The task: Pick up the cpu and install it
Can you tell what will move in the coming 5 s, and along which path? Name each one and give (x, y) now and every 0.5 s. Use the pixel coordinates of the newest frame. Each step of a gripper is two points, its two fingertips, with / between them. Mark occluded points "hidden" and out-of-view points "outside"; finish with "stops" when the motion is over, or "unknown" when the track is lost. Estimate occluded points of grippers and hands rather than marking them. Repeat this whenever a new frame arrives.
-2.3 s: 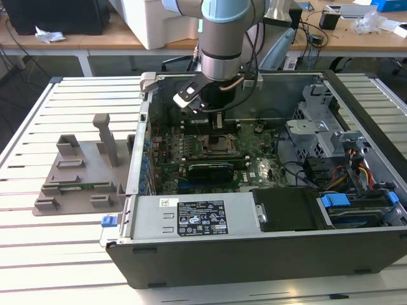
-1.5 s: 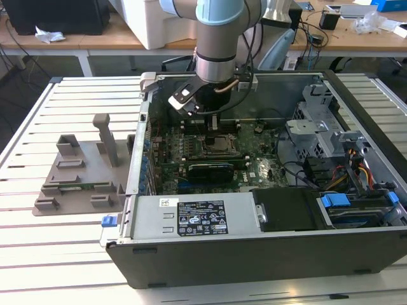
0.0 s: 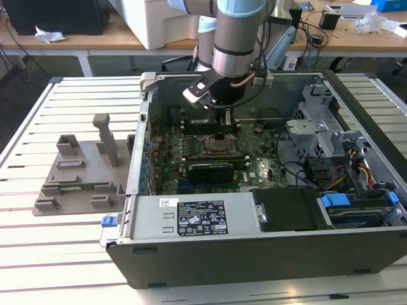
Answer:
gripper: (220, 139)/(220, 139) (230, 139)/(230, 139) (232, 132)/(232, 131) (233, 120)/(233, 119) (234, 117)/(234, 117) (234, 117)/(234, 117) (234, 117)/(234, 116) (234, 117)/(234, 117) stops

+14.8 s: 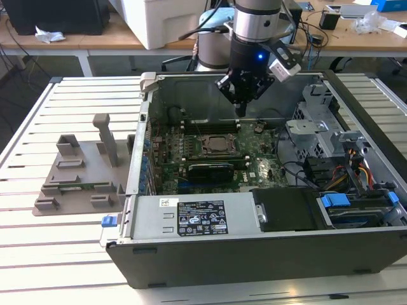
thin metal CPU socket lever: (198, 128) (198, 128) (198, 128) (198, 128) (198, 128) (198, 128) (199, 128) (200, 128) (201, 128) (203, 127) (211, 128)
gripper: (240, 115)/(240, 115) (233, 115)/(233, 115) (223, 116)/(223, 116) (214, 116)/(214, 116) (206, 116)/(206, 116) (195, 114)/(194, 115) (188, 113)/(188, 113) (188, 117)/(187, 117) (192, 118)/(192, 118) (197, 118)/(197, 118) (204, 118)/(203, 118)

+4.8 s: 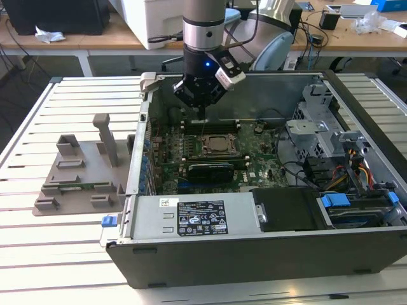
thin metal CPU socket lever: (203, 127) (214, 129) stops

